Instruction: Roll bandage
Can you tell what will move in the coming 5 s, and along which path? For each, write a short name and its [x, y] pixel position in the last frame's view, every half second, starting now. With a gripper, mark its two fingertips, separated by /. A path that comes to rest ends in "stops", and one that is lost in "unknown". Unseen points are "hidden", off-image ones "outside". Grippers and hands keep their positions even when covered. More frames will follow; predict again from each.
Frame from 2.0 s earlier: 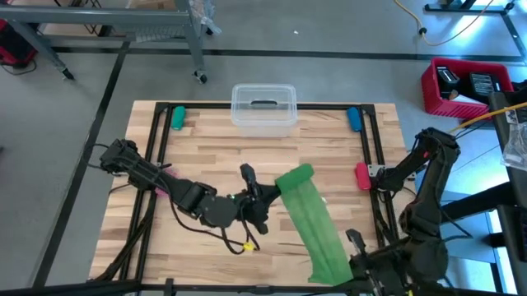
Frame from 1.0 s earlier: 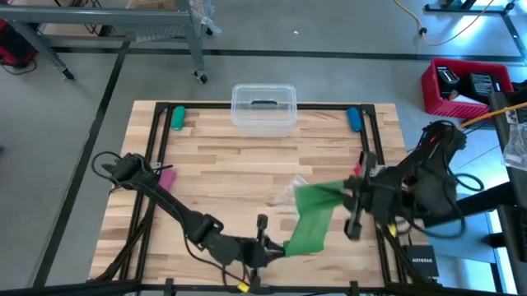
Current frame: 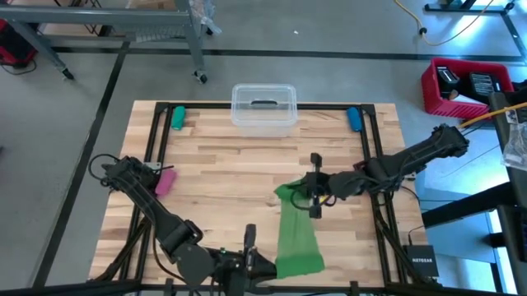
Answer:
green bandage: [298, 234] [297, 226] [295, 216] [289, 214] [284, 219] [290, 238] [292, 233] [293, 221] [296, 228] [301, 234] [300, 221]
robot's left gripper: [282, 274]/[281, 275] [284, 242]/[284, 243] [282, 240]/[282, 241] [274, 239]/[274, 240] [274, 248]/[274, 249] [278, 250]/[278, 251] [279, 230]/[279, 231] [280, 228]/[280, 229] [281, 242]/[281, 243] [283, 249]/[283, 250] [285, 230]/[285, 231]
robot's right gripper: [289, 184]/[289, 184] [287, 207]/[287, 206] [297, 200]/[295, 186] [300, 196]/[298, 187] [301, 166]/[301, 161] [307, 190]/[307, 177] [311, 203]/[313, 184] [307, 223]/[305, 205] [300, 203]/[301, 203] [301, 205]/[301, 205] [304, 215]/[304, 194]

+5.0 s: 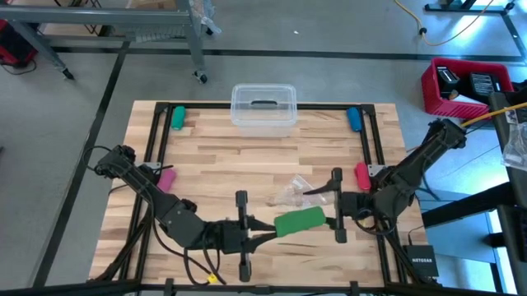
green bandage: [300, 221] [300, 220] [299, 217] [297, 214] [299, 209] [310, 208] [315, 212] [309, 208] [303, 205] [298, 209] [297, 221]
robot's left gripper: [285, 230]/[285, 231] [285, 229]/[285, 230] [286, 227]/[286, 228] [285, 227]/[286, 228] [283, 214]/[283, 215] [291, 194]/[291, 195] [288, 189]/[288, 190] [286, 197]/[286, 198] [289, 213]/[289, 214] [285, 243]/[284, 244] [281, 259]/[281, 260]
robot's right gripper: [304, 215]/[304, 194] [318, 226]/[314, 204] [302, 227]/[299, 206] [297, 216]/[297, 214] [306, 230]/[306, 230] [320, 252]/[320, 252] [333, 261]/[333, 261] [332, 243]/[332, 243] [309, 206]/[309, 205] [291, 174]/[291, 174] [290, 193]/[290, 192]

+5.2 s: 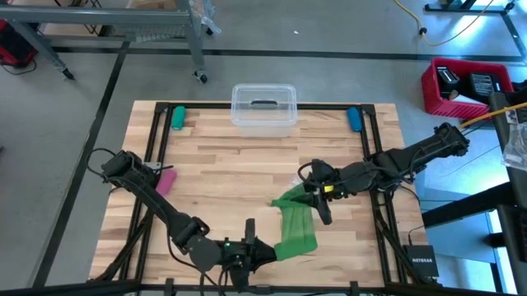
green bandage: [296, 226] [285, 235] [285, 255] [290, 234] [296, 206] [299, 185] [298, 187] [297, 189] [293, 210] [290, 219] [289, 225]
robot's left gripper: [280, 258]/[280, 259] [273, 250]/[273, 251] [272, 262]/[272, 262] [283, 233]/[283, 233] [288, 213]/[288, 214] [285, 195]/[286, 196] [286, 198]/[286, 199] [285, 199]/[285, 200] [278, 220]/[278, 221] [276, 230]/[276, 231] [271, 234]/[271, 235]
robot's right gripper: [290, 199]/[290, 191] [291, 205]/[292, 186] [309, 217]/[309, 195] [329, 237]/[331, 212] [308, 241]/[313, 218] [291, 210]/[304, 193] [286, 194]/[297, 184] [284, 187]/[290, 180] [301, 231]/[305, 219] [306, 229]/[309, 211] [311, 244]/[310, 226]

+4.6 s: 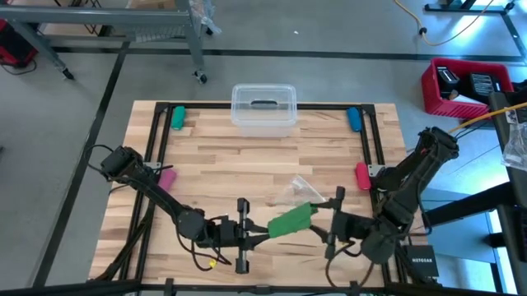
green bandage: [291, 220] [289, 227] [287, 233] [286, 241] [285, 249] [286, 251] [291, 246] [303, 235] [309, 237] [305, 238] [301, 238]
robot's left gripper: [276, 233]/[276, 234] [271, 234]/[271, 235] [271, 240]/[271, 241] [270, 247]/[270, 248] [266, 266]/[265, 267] [256, 290]/[255, 290] [279, 255]/[279, 255] [287, 227]/[287, 227] [292, 212]/[292, 213] [293, 205]/[293, 206] [283, 243]/[283, 244]
robot's right gripper: [302, 223]/[305, 206] [312, 234]/[313, 217] [296, 224]/[296, 207] [284, 233]/[282, 219] [282, 227]/[282, 227] [278, 215]/[278, 215] [282, 230]/[282, 229] [297, 250]/[297, 250] [310, 276]/[310, 276] [300, 272]/[300, 272] [294, 227]/[294, 226]

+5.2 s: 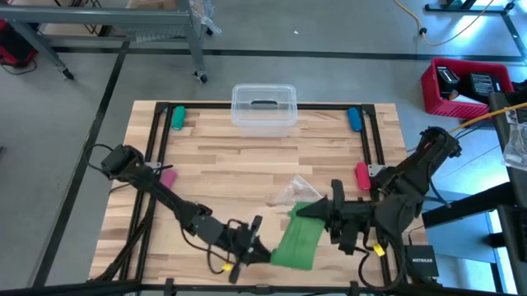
green bandage: [299, 238] [292, 251] [289, 251] [294, 241] [296, 249] [295, 250] [299, 230] [298, 238] [299, 234] stops
robot's left gripper: [276, 262]/[275, 263] [268, 284]/[268, 285] [266, 275]/[265, 276] [275, 257]/[275, 258] [277, 258]/[276, 259] [275, 261]/[274, 261] [283, 240]/[283, 240] [281, 246]/[281, 247] [284, 240]/[284, 241] [284, 241]/[284, 242] [280, 257]/[279, 258]
robot's right gripper: [296, 212]/[296, 212] [290, 206]/[290, 206] [292, 217]/[292, 216] [304, 218]/[301, 200] [300, 213]/[298, 192] [312, 224]/[307, 203] [329, 229]/[329, 208] [326, 224]/[326, 205] [321, 234]/[318, 214] [304, 221]/[304, 215] [299, 198]/[299, 198]

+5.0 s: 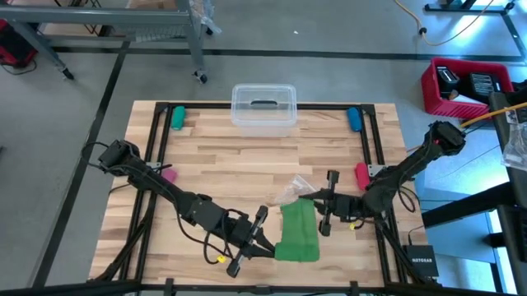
green bandage: [298, 234] [291, 240] [296, 234] [299, 234] [297, 243] [297, 238] [294, 234] [294, 231] [292, 235] [291, 243] [288, 240]
robot's left gripper: [280, 257]/[279, 258] [272, 270]/[272, 271] [281, 252]/[281, 253] [282, 247]/[282, 248] [277, 260]/[276, 261] [277, 247]/[277, 248] [279, 241]/[278, 242] [280, 238]/[280, 239] [277, 243]/[277, 244] [273, 257]/[273, 257] [269, 267]/[269, 268]
robot's right gripper: [299, 198]/[299, 198] [291, 193]/[291, 193] [290, 208]/[291, 200] [303, 222]/[301, 200] [299, 218]/[299, 198] [313, 230]/[310, 211] [320, 231]/[316, 211] [311, 232]/[309, 211] [291, 232]/[290, 216] [288, 223]/[288, 223] [279, 201]/[279, 201]

